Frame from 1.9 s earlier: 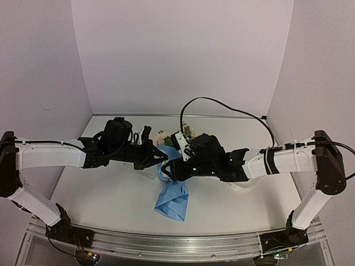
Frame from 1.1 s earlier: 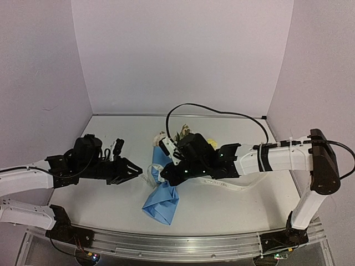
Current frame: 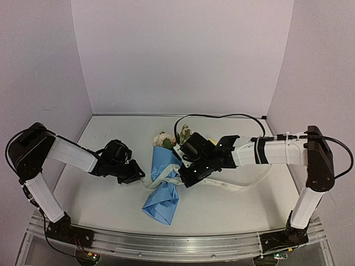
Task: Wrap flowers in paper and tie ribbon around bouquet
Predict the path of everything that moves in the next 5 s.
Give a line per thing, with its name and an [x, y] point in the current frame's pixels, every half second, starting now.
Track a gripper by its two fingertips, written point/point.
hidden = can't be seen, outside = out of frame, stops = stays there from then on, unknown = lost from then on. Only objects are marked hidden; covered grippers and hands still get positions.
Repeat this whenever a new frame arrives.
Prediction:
cream printed ribbon: [204, 180] [198, 179] [192, 179] stops
left gripper: [145, 175]/[144, 177] [142, 164]/[141, 167] [138, 154]/[137, 156] [162, 154]/[161, 156] [176, 161]/[175, 163] [174, 163]/[173, 167] [172, 163]/[171, 165] [176, 167]/[175, 170] [179, 170]/[178, 173] [178, 168]/[177, 171] [179, 171]/[178, 174]
right gripper: [179, 175]/[182, 182] [177, 174]/[180, 180] [176, 173]/[179, 178] [180, 173]/[182, 177] [183, 166]/[185, 169] [185, 162]/[186, 165] [185, 162]/[187, 165] [187, 164]/[188, 167] stops

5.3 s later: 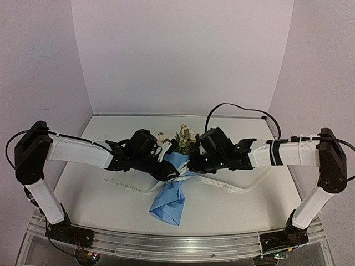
flower bouquet in blue paper: [176, 173] [176, 173] [176, 173] [178, 173] [178, 173] [180, 173] [181, 173] stops
cream printed ribbon: [190, 177] [190, 177] [190, 177] [189, 177] [189, 177] [188, 176] [188, 176] [185, 175] [179, 174] [178, 172] [177, 176]
left gripper: [180, 173]/[179, 176] [180, 174]/[179, 177] [179, 172]/[178, 175] [180, 174]/[178, 177] [181, 175]/[179, 177] [182, 176]/[180, 178] [183, 177]/[181, 179] [185, 177]/[184, 179] [188, 176]/[186, 178] [186, 174]/[185, 176] [185, 170]/[183, 173]
right gripper: [187, 165]/[189, 168] [186, 165]/[188, 168] [187, 166]/[189, 169] [210, 171]/[214, 178] [248, 181]/[252, 185] [238, 164]/[241, 168] [227, 148]/[230, 151] [209, 136]/[211, 139] [181, 132]/[184, 135] [163, 129]/[165, 131] [164, 139]/[166, 141]

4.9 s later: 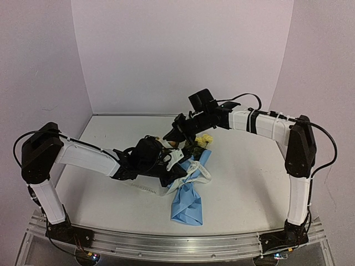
cream printed ribbon: [177, 176] [177, 176] [177, 177] [177, 177] [178, 177] [178, 177] [177, 176] [177, 176] [175, 175] [177, 177] [182, 183]
left gripper: [187, 173]/[186, 176] [174, 158]/[173, 160] [160, 142]/[159, 145] [161, 137]/[159, 144] [171, 139]/[166, 150] [179, 146]/[177, 149] [174, 142]/[172, 144] [169, 141]/[168, 143] [158, 142]/[156, 145] [184, 171]/[182, 174] [222, 210]/[219, 213]
right gripper: [163, 138]/[165, 140] [165, 143]/[168, 145] [168, 148]/[170, 150] [169, 155]/[171, 157] [170, 161]/[173, 164] [172, 162]/[175, 165] [191, 163]/[196, 167] [193, 170]/[199, 174] [196, 167]/[199, 170] [189, 159]/[192, 162] [191, 160]/[195, 162]

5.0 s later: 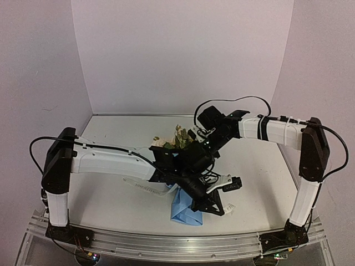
left gripper: [224, 212]/[222, 216] [226, 216]/[223, 219] [201, 183]/[199, 186] [181, 162]/[180, 164] [183, 164]/[182, 167] [181, 161]/[180, 163] [179, 160]/[178, 162] [177, 159]/[176, 162] [175, 159]/[174, 161] [172, 160]/[171, 163] [167, 164]/[166, 167]
right gripper: [191, 160]/[195, 162] [191, 160]/[195, 162] [191, 166]/[195, 168] [185, 166]/[189, 169] [183, 169]/[186, 171] [180, 173]/[185, 176] [177, 185]/[180, 188] [177, 186]/[180, 189] [179, 187]/[182, 190] [188, 188]/[191, 191] [198, 190]/[202, 195]

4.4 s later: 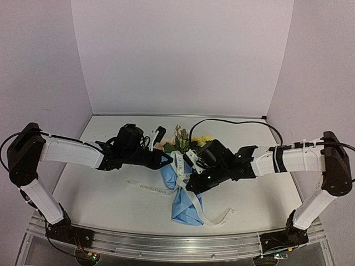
cream printed ribbon: [183, 186] [186, 187] [189, 187] stops
left gripper: [173, 159]/[172, 162] [168, 163]/[167, 166] [162, 168]/[161, 171] [156, 175]/[155, 177] [150, 178]/[150, 180] [147, 177]/[147, 180] [162, 162]/[161, 164] [183, 165]/[181, 169] [190, 176]/[185, 180] [188, 175]/[183, 179] [186, 170]/[184, 173]
right gripper: [186, 188]/[189, 191] [196, 189]/[200, 194] [207, 191]/[210, 197] [213, 193]/[216, 200] [217, 193]/[221, 200] [212, 190]/[216, 197] [208, 192]/[212, 199] [209, 195]/[213, 203] [209, 195]/[212, 203] [209, 193]/[212, 200] [206, 186]/[209, 195]

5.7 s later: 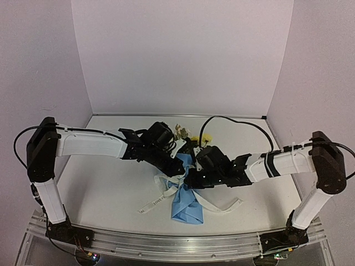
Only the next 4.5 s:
left gripper: [185, 172]/[183, 175] [187, 173]/[185, 176] [187, 167]/[185, 170] [187, 162]/[185, 164] [174, 155]/[172, 157] [178, 164]/[175, 167] [183, 169]/[180, 173] [182, 168]/[180, 171] [181, 166]/[178, 168] [180, 162]/[178, 164]
right gripper: [184, 181]/[188, 187] [187, 171]/[189, 177] [186, 169]/[188, 176] [184, 168]/[186, 174] [183, 166]/[185, 172] [184, 165]/[185, 172] [185, 164]/[185, 172] [186, 163]/[184, 171] [186, 164]/[184, 170] [186, 167]/[187, 170]

